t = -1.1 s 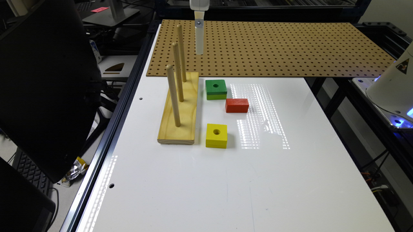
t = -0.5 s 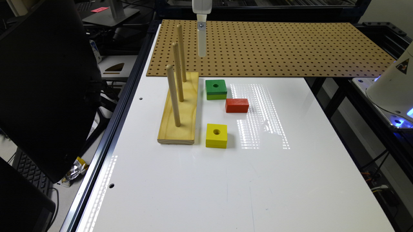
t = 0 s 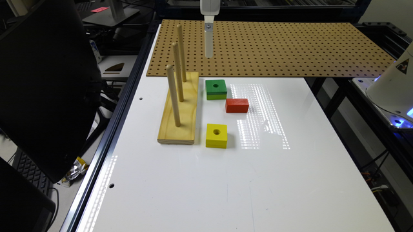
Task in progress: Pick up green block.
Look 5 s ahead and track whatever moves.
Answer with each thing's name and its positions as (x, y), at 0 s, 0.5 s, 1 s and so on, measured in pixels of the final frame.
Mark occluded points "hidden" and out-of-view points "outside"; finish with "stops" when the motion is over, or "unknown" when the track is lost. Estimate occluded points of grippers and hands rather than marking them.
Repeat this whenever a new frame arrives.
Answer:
gripper: (209, 44) (212, 45) (216, 50) (218, 56) (216, 72) (215, 74) (216, 80) (215, 81) (214, 88) stops

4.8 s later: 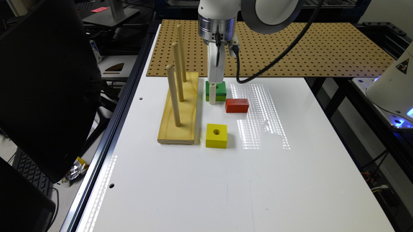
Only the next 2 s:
green block: (216, 91) (215, 89) (215, 87) (216, 75) (221, 64)
gripper: (212, 90) (212, 90) (211, 86) (212, 76) (216, 65)

